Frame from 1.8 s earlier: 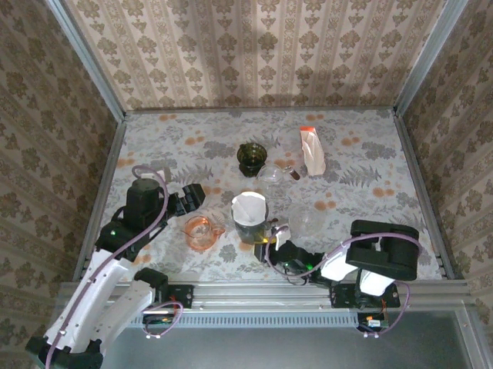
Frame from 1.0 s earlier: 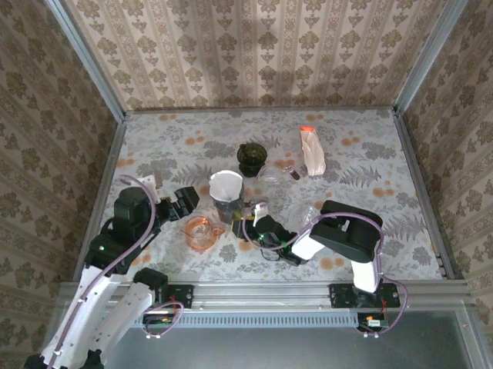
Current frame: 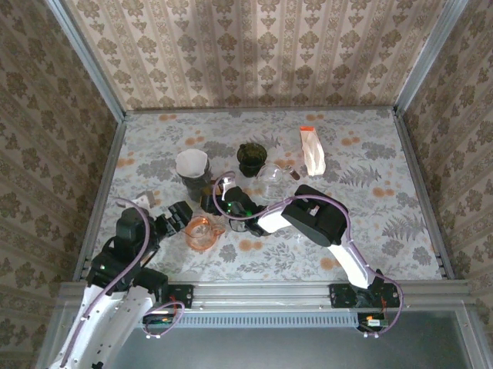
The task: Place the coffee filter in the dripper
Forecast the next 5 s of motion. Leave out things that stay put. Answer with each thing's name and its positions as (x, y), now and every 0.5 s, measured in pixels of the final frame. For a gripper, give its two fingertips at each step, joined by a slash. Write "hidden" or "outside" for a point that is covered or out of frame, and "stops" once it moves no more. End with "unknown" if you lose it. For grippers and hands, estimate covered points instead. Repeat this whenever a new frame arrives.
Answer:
orange glass carafe: (202, 234) (202, 234) (207, 233) (230, 237) (243, 239) stops
clear dripper: (304, 220) (304, 220) (304, 220) (304, 220) (304, 220) (304, 220) (304, 220) (304, 220) (304, 220) (304, 220) (290, 220)
robot's left gripper: (165, 217)/(187, 206) (175, 228)/(194, 216) (189, 227)/(208, 219) (214, 229)/(232, 225) (225, 220)/(246, 220) (210, 214)/(231, 212) (208, 217)/(229, 214) (208, 219)/(228, 215) (207, 218)/(228, 214) (199, 210)/(219, 204) (199, 212)/(219, 206)
robot's right gripper: (203, 198)/(213, 197) (218, 212)/(231, 210) (234, 221)/(249, 216) (291, 208)/(308, 207) (307, 221)/(330, 222) (297, 228)/(315, 229) (292, 236)/(309, 235) (286, 230)/(305, 229) (294, 234)/(315, 231) (295, 241)/(312, 237) (295, 234)/(301, 233)

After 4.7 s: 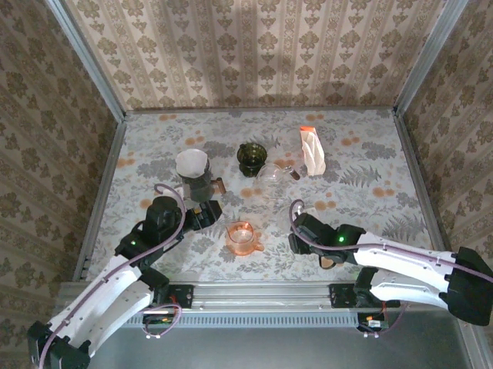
clear dripper: (304, 220) (280, 220) (255, 219) (236, 219) (237, 221) stops
robot's left gripper: (199, 211)/(219, 205) (199, 212)/(219, 206) (186, 210)/(207, 204) (179, 208)/(200, 203) (179, 208)/(200, 203) (179, 209)/(200, 203) (180, 210)/(201, 205) (182, 212)/(203, 206) (184, 212)/(205, 205) stops
robot's right gripper: (294, 239)/(308, 235) (296, 232)/(299, 231) (262, 226)/(265, 224) (248, 234)/(251, 232) (251, 237)/(253, 234) (247, 246)/(263, 232) (280, 197)/(298, 192) (308, 155)/(316, 154) (306, 144)/(312, 142) (307, 147)/(313, 145) (310, 149)/(310, 148)

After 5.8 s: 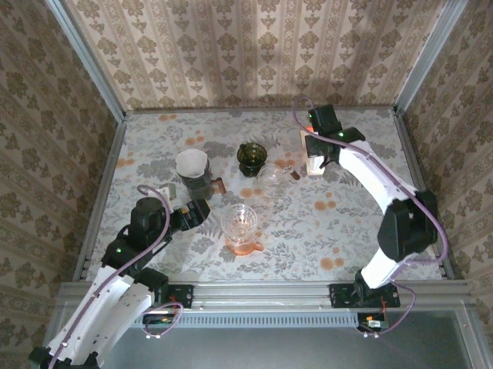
white paper coffee filter: (310, 150) (293, 171) (258, 218) (249, 223) (244, 222) (239, 221) (235, 218) stops
robot's left gripper: (186, 210)/(206, 203) (187, 212)/(207, 206) (190, 211)/(210, 208) (199, 214)/(219, 217) (207, 210)/(227, 217) (217, 209)/(229, 213) stops
robot's right gripper: (319, 143)/(319, 143) (297, 172)/(298, 172) (261, 209)/(262, 209) (252, 209)/(253, 209) (251, 209)/(251, 208) (250, 209)/(251, 209) (244, 208)/(255, 204) (240, 216)/(256, 209) (233, 212)/(246, 206) (242, 208)/(243, 208) (250, 210)/(251, 209)

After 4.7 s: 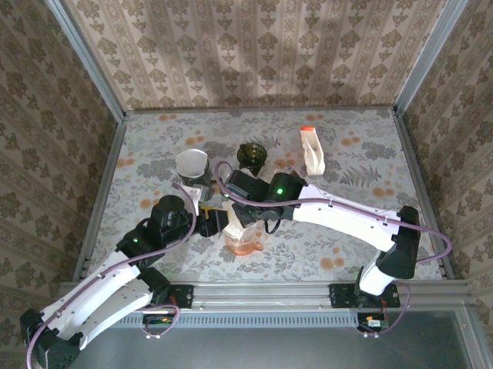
robot's left gripper: (218, 211)/(229, 214) (216, 215)/(228, 217) (215, 216)/(227, 218) (216, 219)/(226, 220) (216, 219)/(226, 221) (216, 219)/(226, 221) (216, 219)/(226, 220) (217, 219)/(227, 220) (216, 219)/(228, 220) (211, 216)/(228, 218) (202, 210)/(220, 211)
robot's right gripper: (247, 208)/(248, 208) (253, 212)/(253, 212) (252, 214)/(253, 214) (245, 215)/(260, 206) (241, 218)/(259, 207) (240, 219)/(258, 209) (241, 223)/(258, 212) (241, 219)/(259, 209) (252, 211)/(269, 203) (254, 214)/(272, 205) (266, 197)/(287, 190)

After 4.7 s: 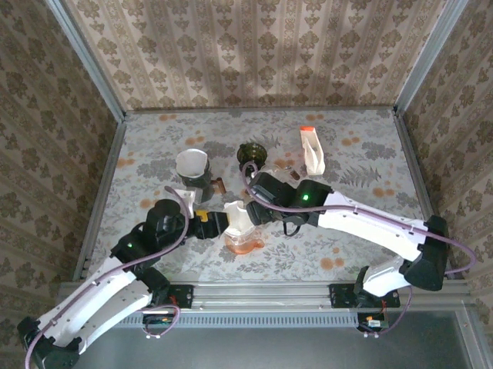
clear carafe with wooden handle: (273, 179) (273, 179) (273, 179) (273, 179) (273, 180) (272, 181) (272, 182) (270, 187) (270, 187) (274, 183) (283, 169)
robot's left gripper: (210, 213)/(228, 216) (196, 216)/(210, 215) (203, 243)/(215, 239) (209, 247)/(221, 244) (213, 245)/(226, 242) stops
robot's right gripper: (255, 210)/(275, 201) (278, 193)/(299, 188) (291, 187)/(312, 185) (296, 185)/(317, 185) (289, 168)/(307, 169) (277, 152)/(292, 156) (278, 167)/(290, 172) (274, 184)/(287, 187) (278, 193)/(292, 191) (277, 192)/(285, 190) (283, 187)/(289, 185)

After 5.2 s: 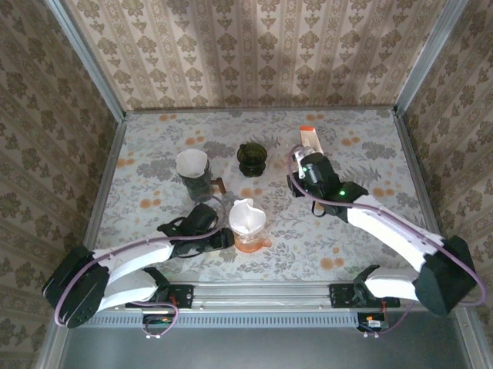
orange glass carafe: (250, 236) (282, 231) (309, 228) stops
clear dripper: (247, 221) (283, 214) (315, 211) stops
white paper coffee filter: (247, 216) (283, 211) (316, 207) stops
clear carafe with wooden handle: (287, 162) (299, 148) (313, 152) (295, 164) (271, 195) (248, 226) stops
robot's left gripper: (219, 242)/(232, 240) (253, 229)/(265, 228) (284, 218)/(296, 218) (256, 208)/(271, 209) (196, 211)/(220, 213) (191, 217)/(216, 217) (190, 219)/(215, 218) (189, 221)/(214, 220) stops
robot's right gripper: (291, 177)/(297, 175) (304, 161)/(311, 160) (315, 165)/(322, 164) (293, 176)/(299, 174) (254, 218)/(259, 214) (252, 237)/(257, 233) (252, 241)/(263, 233) (244, 207)/(263, 198) (244, 150)/(263, 151) (249, 141)/(267, 146) (251, 143)/(268, 148)

